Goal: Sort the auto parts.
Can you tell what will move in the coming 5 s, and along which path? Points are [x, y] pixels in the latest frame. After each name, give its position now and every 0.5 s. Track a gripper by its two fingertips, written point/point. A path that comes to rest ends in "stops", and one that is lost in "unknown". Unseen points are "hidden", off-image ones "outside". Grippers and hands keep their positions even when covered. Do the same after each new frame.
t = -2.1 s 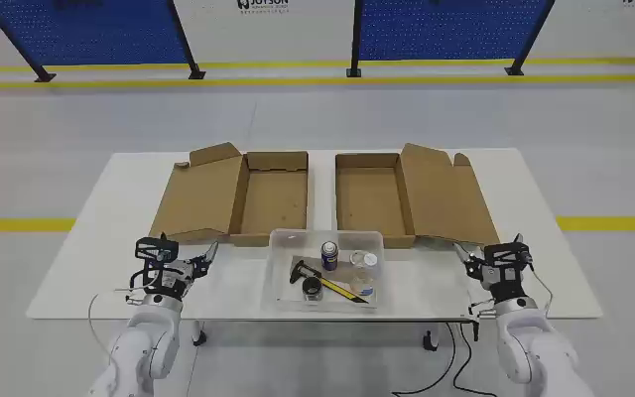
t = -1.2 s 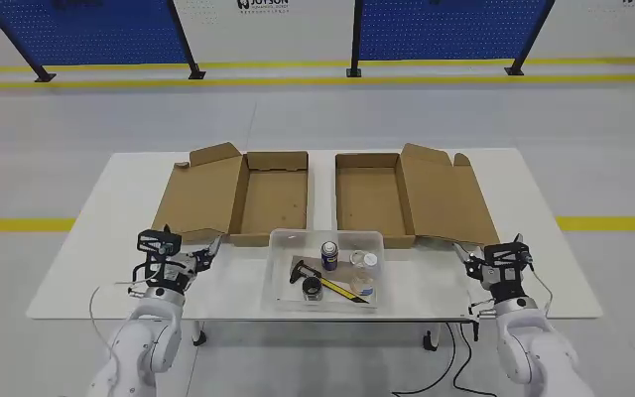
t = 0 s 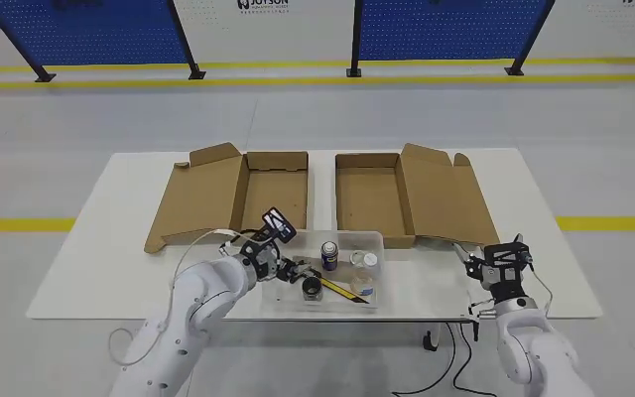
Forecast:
dark metal cylinder: [313, 289] [313, 289] [313, 289] [313, 289] [313, 289] [312, 289] [311, 289] [311, 286] [312, 283] [314, 269] [322, 269]
robot's left gripper: [274, 227]/[311, 270] [285, 236]/[321, 277] [284, 238]/[320, 278] [285, 241]/[321, 279] [294, 257]/[314, 281] [295, 262]/[313, 285] [298, 267]/[311, 283] [302, 274]/[311, 285] [305, 275]/[306, 277] [307, 264]/[308, 265] [315, 259]/[316, 261]

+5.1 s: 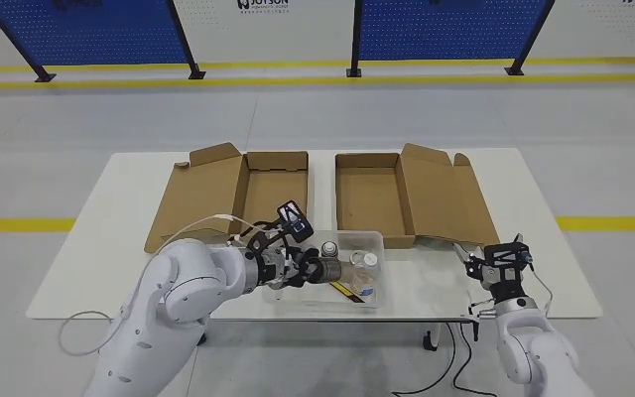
dark metal cylinder: [323, 270] [306, 247] [278, 221] [258, 206] [255, 212] [252, 217] [251, 220] stops
robot's left gripper: [317, 261]/[319, 263] [304, 247]/[306, 248] [258, 202]/[260, 203] [252, 203]/[254, 203] [248, 208]/[249, 209] [246, 213]/[248, 214] [245, 217]/[247, 218] [239, 214]/[252, 219] [219, 201]/[264, 219] [225, 193]/[272, 213] [284, 206]/[325, 242]

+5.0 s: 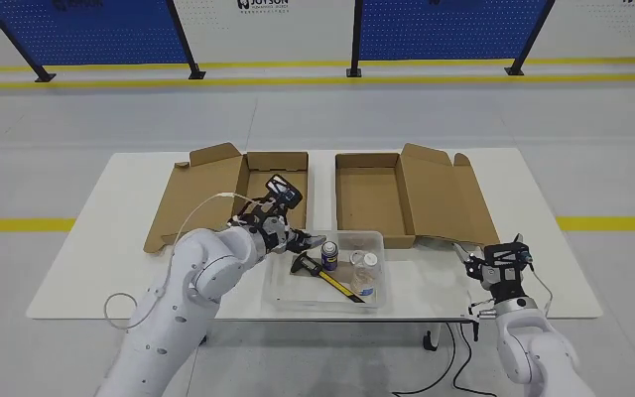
clear plastic bottle: [364, 276] [364, 276] [364, 276] [364, 276] [365, 275] [371, 272] [377, 269] [377, 273] [380, 277] stops
robot's left gripper: [284, 206]/[325, 242] [331, 223]/[366, 270] [347, 238]/[378, 287] [354, 248]/[383, 297] [355, 252]/[382, 297] [364, 262]/[375, 281] [365, 257]/[376, 276] [365, 262]/[365, 263] [350, 247]/[373, 289] [355, 242]/[381, 291] [362, 246]/[387, 291]

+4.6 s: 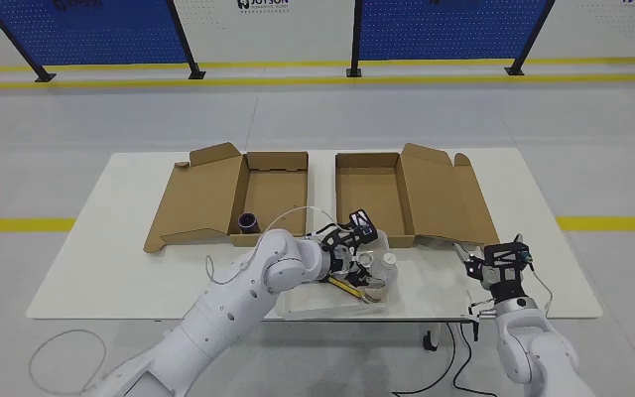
clear plastic bottle: [381, 278] [381, 278] [381, 278] [382, 277] [384, 273] [383, 268] [374, 255] [354, 241] [339, 230] [298, 193] [287, 189]
robot's left gripper: [357, 242]/[383, 289] [364, 247]/[388, 292] [371, 250]/[394, 294] [375, 253]/[397, 296] [384, 262]/[395, 283] [385, 255]/[396, 277] [375, 241]/[387, 263] [352, 225]/[366, 249] [334, 214]/[351, 237] [289, 181]/[311, 195] [276, 179]/[299, 189]

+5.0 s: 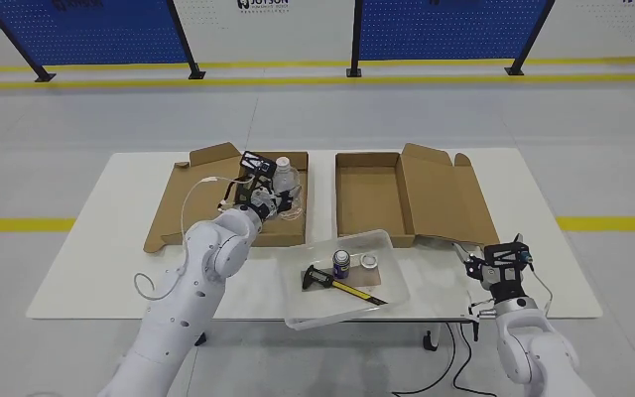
clear plastic bottle: [287, 189] [267, 179] [258, 179] [255, 186] [252, 192] stops
robot's left gripper: [276, 179]/[299, 189] [259, 171]/[283, 177] [244, 171]/[267, 173] [242, 179]/[265, 182] [236, 184]/[264, 187] [226, 176]/[275, 182] [232, 149]/[285, 158] [294, 187]/[340, 209] [324, 228]/[365, 259] [326, 241]/[365, 275] [324, 243]/[361, 278]

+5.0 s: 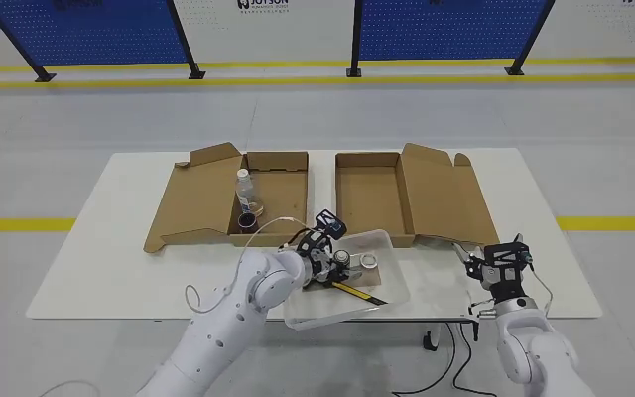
blue spray can: [341, 265] [341, 264] [342, 263] [342, 263] [343, 263] [342, 257] [336, 233] [322, 215] [287, 193] [280, 203] [273, 214]
robot's left gripper: [324, 243]/[361, 278] [326, 246]/[357, 275] [329, 247]/[354, 270] [334, 248]/[354, 266] [338, 251]/[353, 265] [339, 248]/[354, 263] [331, 222]/[348, 236] [316, 205]/[334, 217] [279, 183]/[298, 191] [273, 196]/[292, 203] [264, 203]/[284, 209]

